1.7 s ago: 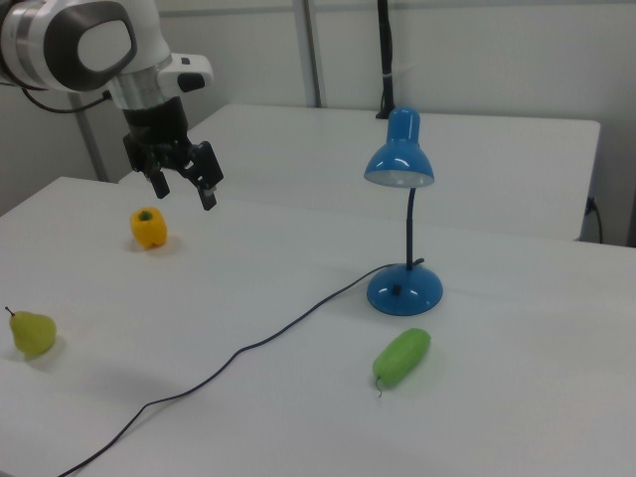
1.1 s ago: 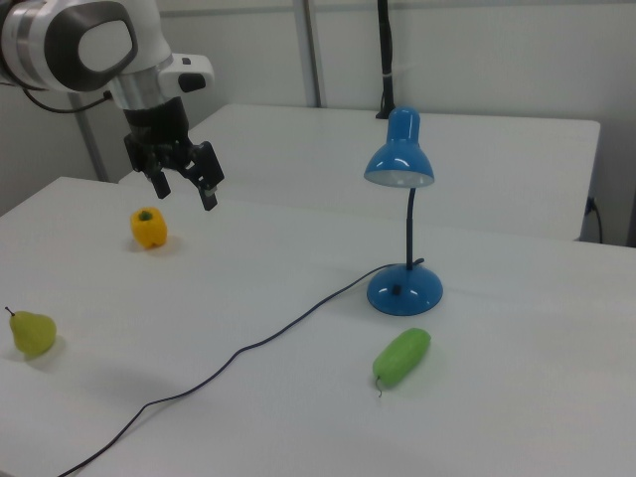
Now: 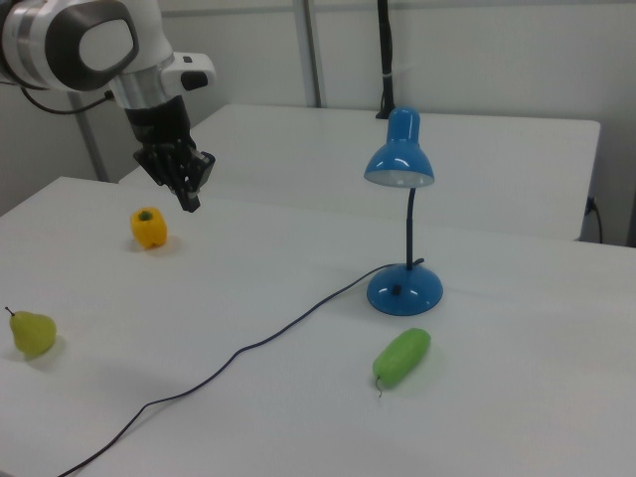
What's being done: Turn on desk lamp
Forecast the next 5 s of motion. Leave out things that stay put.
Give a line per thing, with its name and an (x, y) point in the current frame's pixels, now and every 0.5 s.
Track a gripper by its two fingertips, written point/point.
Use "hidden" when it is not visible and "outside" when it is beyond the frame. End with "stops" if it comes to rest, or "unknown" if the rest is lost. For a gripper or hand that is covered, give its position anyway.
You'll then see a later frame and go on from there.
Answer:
blue desk lamp: (403, 212) (403, 212) (403, 212) (403, 212) (403, 212) (403, 212) (409, 212) (415, 213) (421, 213) stops
gripper: (195, 209)/(190, 207) (195, 210)/(195, 210) (217, 231)/(216, 231) (271, 253)/(271, 253) (313, 267)/(313, 267) (352, 269)/(352, 269) (372, 274)/(372, 274) (389, 279)/(389, 279) (394, 286)/(394, 286) (407, 289)/(407, 289) (420, 303)/(419, 303)

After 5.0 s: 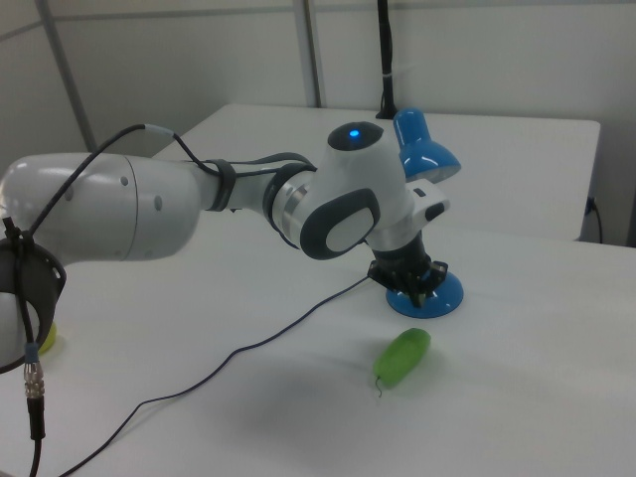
gripper: (420, 304)/(419, 304) (430, 295)/(429, 295) (433, 284)/(433, 284) (431, 284)/(431, 284) (431, 284)/(430, 284) (431, 285)/(430, 284) (431, 285)/(431, 285) (431, 285)/(431, 285) (431, 286)/(431, 286) (422, 289)/(422, 289) (382, 292)/(380, 291)

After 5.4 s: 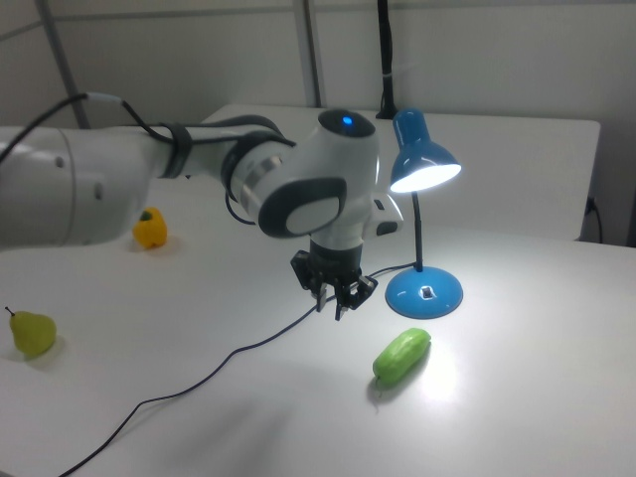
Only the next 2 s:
gripper: (340, 317)/(325, 310) (319, 305)/(266, 289) (242, 227)/(198, 213) (187, 191)/(147, 173) (209, 194)/(164, 184)

